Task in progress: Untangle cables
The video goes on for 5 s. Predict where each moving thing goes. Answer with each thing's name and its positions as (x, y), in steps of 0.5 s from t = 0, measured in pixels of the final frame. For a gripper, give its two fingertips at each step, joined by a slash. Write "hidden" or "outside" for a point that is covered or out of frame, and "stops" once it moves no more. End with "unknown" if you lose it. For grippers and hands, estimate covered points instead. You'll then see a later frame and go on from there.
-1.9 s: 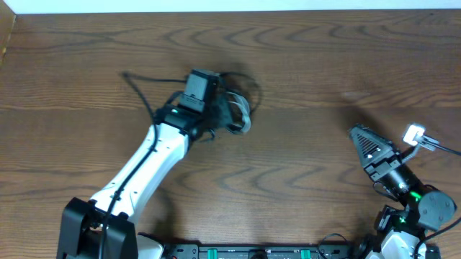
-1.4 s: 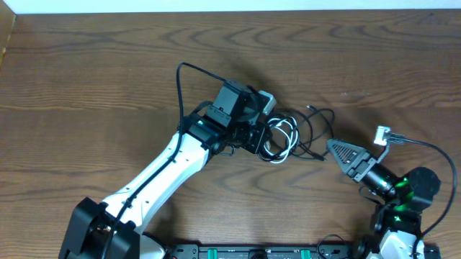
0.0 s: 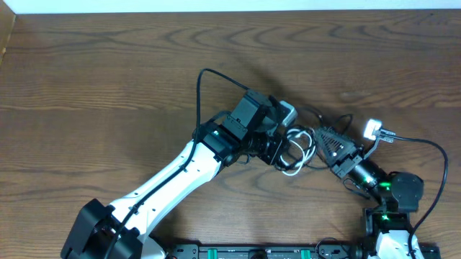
black cable: (311, 144) (290, 142) (288, 140) (286, 138) (285, 136) (282, 133) (286, 143) (294, 156) (299, 164) stops
white cable: (298, 151) (290, 129) (282, 122) (274, 115) (267, 110) (265, 114) (276, 127) (283, 140) (287, 148) stops
robot's left gripper: (287, 143)/(288, 144) (273, 127)/(274, 127) (236, 128)/(237, 128) (250, 102)/(251, 102) (252, 110)/(253, 110) (254, 113)/(255, 113) (266, 124)/(268, 124) (274, 136)/(275, 136) (279, 142)/(280, 143) stops
robot's right gripper: (316, 132)/(316, 132) (309, 151)/(309, 151) (312, 150)/(312, 150) (320, 160)/(321, 160) (317, 153)/(325, 159) (314, 161)/(319, 140) (314, 157)/(318, 142) (312, 141)/(325, 135) (308, 143)/(319, 141) (305, 145)/(317, 143) (299, 143)/(310, 140)

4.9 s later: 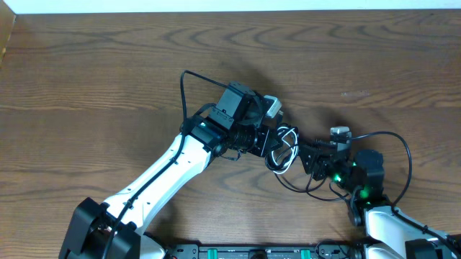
black cable: (299, 165) (298, 159) (290, 147) (307, 150) (328, 155) (323, 161) (320, 167) (318, 172) (303, 165) (280, 147) (281, 153)
white cable: (285, 150) (285, 152) (258, 139) (257, 131) (265, 126) (278, 130) (288, 136) (285, 138) (248, 123) (215, 108) (235, 118)
robot's left gripper: (280, 144)/(281, 145) (280, 147)/(281, 147) (247, 131)/(249, 131) (223, 124)/(225, 123) (253, 121)/(255, 121) (270, 124)/(271, 124) (279, 129)/(280, 130) (286, 138)/(286, 139) (223, 108)/(225, 108) (213, 108)/(214, 107) (219, 110)/(220, 110)
robot's right gripper: (298, 146)/(311, 142) (308, 134)/(308, 134) (325, 117)/(325, 117) (379, 121)/(379, 121) (370, 130)/(382, 142) (339, 141)/(353, 139) (316, 163)/(326, 150) (307, 156)/(316, 153) (318, 157)/(335, 170) (317, 141)/(340, 139) (310, 155)/(333, 154)

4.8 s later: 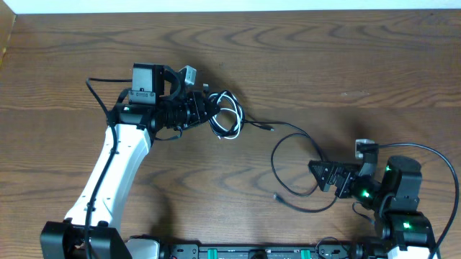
black cable: (277, 150) (288, 157) (299, 164) (308, 170) (309, 174) (305, 177) (297, 179) (297, 179) (297, 179) (297, 177) (300, 174)
white cable: (228, 115) (245, 122) (263, 128) (278, 135) (280, 147) (270, 157) (252, 161) (251, 161) (250, 159) (252, 153) (261, 148)
robot's left gripper: (217, 110)/(219, 109) (228, 114)/(229, 114) (257, 117)/(258, 116) (275, 129)/(276, 129) (278, 136)/(284, 135) (274, 136)/(279, 136) (231, 151)/(245, 148) (212, 153)/(226, 145) (205, 155)/(219, 147) (202, 157)/(219, 148) (201, 157)/(220, 147)
robot's right gripper: (311, 163)/(333, 165) (306, 156)/(322, 149) (302, 154)/(311, 161) (296, 148)/(303, 159) (297, 155)/(297, 155) (299, 152)/(299, 152) (297, 157)/(303, 160) (272, 147)/(282, 146) (267, 152)/(267, 152) (273, 139)/(273, 139) (286, 153)/(286, 153)

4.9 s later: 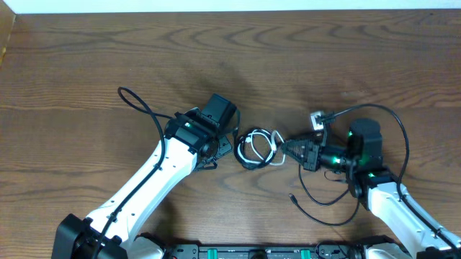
black cable: (300, 174) (301, 173) (303, 172) (305, 172) (306, 174) (303, 173) (301, 169) (304, 173) (306, 177) (307, 180) (308, 183)
white cable: (261, 148) (264, 149) (268, 149) (273, 150) (274, 151) (265, 140) (261, 128) (267, 136) (270, 140) (272, 144) (274, 146)
robot's left gripper: (201, 157)/(220, 147) (201, 155)/(221, 145) (215, 161)/(233, 150) (237, 174)/(254, 163) (248, 165)/(249, 164) (237, 141)/(239, 140) (239, 136)/(240, 136) (245, 141)/(247, 141) (248, 143)/(249, 143) (254, 146)/(255, 146) (263, 144)/(264, 145)
robot's right gripper: (282, 147)/(282, 147) (291, 168)/(295, 170) (296, 157)/(320, 169) (306, 155)/(332, 168) (307, 156)/(333, 169) (292, 147)/(314, 149) (285, 153)/(297, 147) (290, 147)/(296, 144) (284, 150)/(291, 145) (281, 143)/(287, 141) (273, 147)/(278, 146)

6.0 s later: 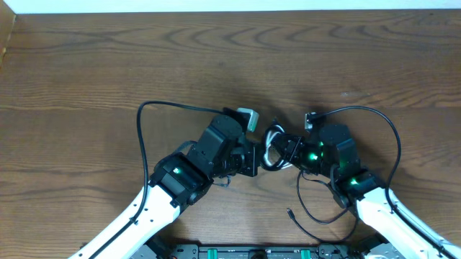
white cable: (274, 147) (264, 143) (271, 145) (274, 149) (271, 151) (269, 144) (277, 139) (284, 142) (280, 140) stops
robot's left gripper: (263, 149)/(264, 150) (244, 141)/(245, 141) (263, 140)/(264, 140) (274, 143)/(275, 143) (277, 145)/(278, 145) (249, 141)/(250, 141) (247, 139)/(248, 140) (252, 146)/(253, 146) (257, 137)/(258, 137) stops
robot's right gripper: (273, 140)/(273, 140) (286, 144)/(286, 144) (284, 149)/(289, 150) (265, 142)/(272, 147) (261, 142)/(261, 142) (274, 146)/(274, 146) (316, 126)/(316, 126) (327, 125)/(327, 125) (320, 133)/(321, 135) (301, 147)/(310, 152) (271, 139)/(278, 144)

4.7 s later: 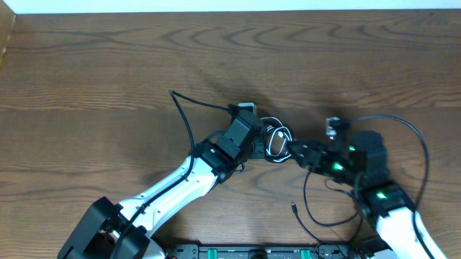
white cable: (278, 140) (278, 140) (277, 140) (279, 136) (282, 132) (280, 130) (279, 130) (280, 131) (277, 131) stops
robot's left gripper: (257, 137)/(259, 137) (257, 138)/(258, 138) (257, 140)/(258, 140) (252, 141)/(254, 141) (246, 144)/(274, 144) (253, 149)/(275, 135) (270, 147)/(284, 130) (278, 145)/(285, 136) (275, 143)/(282, 133) (272, 132)/(273, 131) (276, 128)/(277, 127)
robot's right gripper: (286, 143)/(295, 147) (269, 132)/(277, 138) (267, 129)/(267, 129) (288, 117)/(288, 117) (286, 117)/(286, 117) (286, 117)/(286, 117) (286, 118)/(286, 118) (285, 120)/(285, 120) (284, 121)/(284, 121) (284, 122)/(284, 122) (285, 128)/(285, 128)

